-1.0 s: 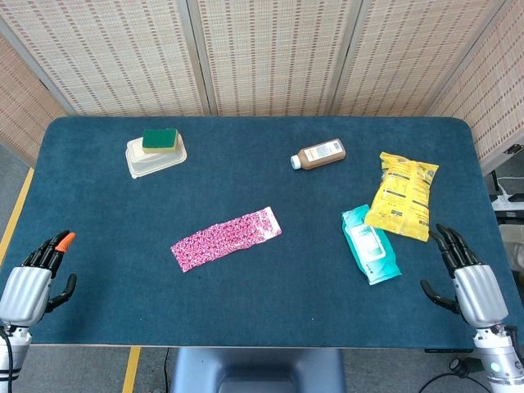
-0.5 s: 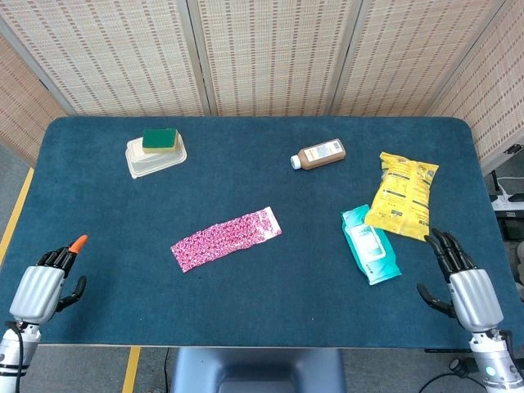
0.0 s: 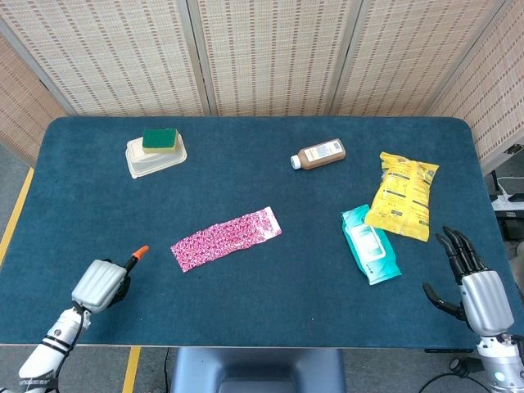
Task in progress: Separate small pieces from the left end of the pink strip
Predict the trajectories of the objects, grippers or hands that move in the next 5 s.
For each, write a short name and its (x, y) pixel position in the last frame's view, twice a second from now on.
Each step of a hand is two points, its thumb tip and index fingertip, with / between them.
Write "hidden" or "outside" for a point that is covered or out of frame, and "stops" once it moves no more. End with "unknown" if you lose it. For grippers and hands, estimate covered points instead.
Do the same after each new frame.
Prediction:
pink patterned card: (185, 255) (185, 255) (182, 254) (173, 254) (158, 260) (152, 264) (149, 264) (124, 272) (121, 281) stops
left robot hand: (128, 278)/(147, 248) (167, 285)/(188, 259) (169, 279)/(188, 255) (162, 280)/(179, 255) (140, 290)/(157, 262) (133, 291)/(150, 264) (132, 291)/(147, 265) (112, 296)/(124, 273) (148, 281)/(165, 251) (171, 276)/(188, 250) (173, 275)/(187, 250)
right robot hand: (426, 285)/(437, 235) (423, 281)/(431, 230) stops

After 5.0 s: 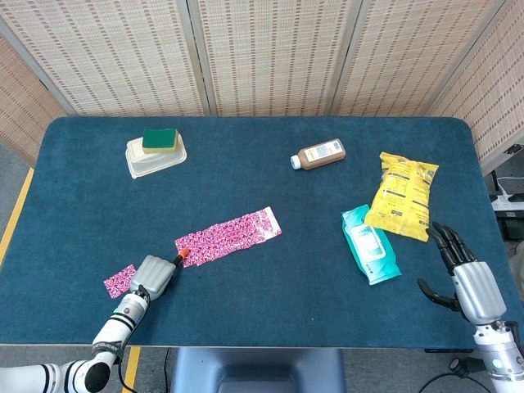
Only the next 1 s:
pink patterned card: (188, 251) (156, 241) (129, 238)
left robot hand: (173, 275)/(187, 250) (145, 268)/(156, 241) (124, 262)/(128, 237)

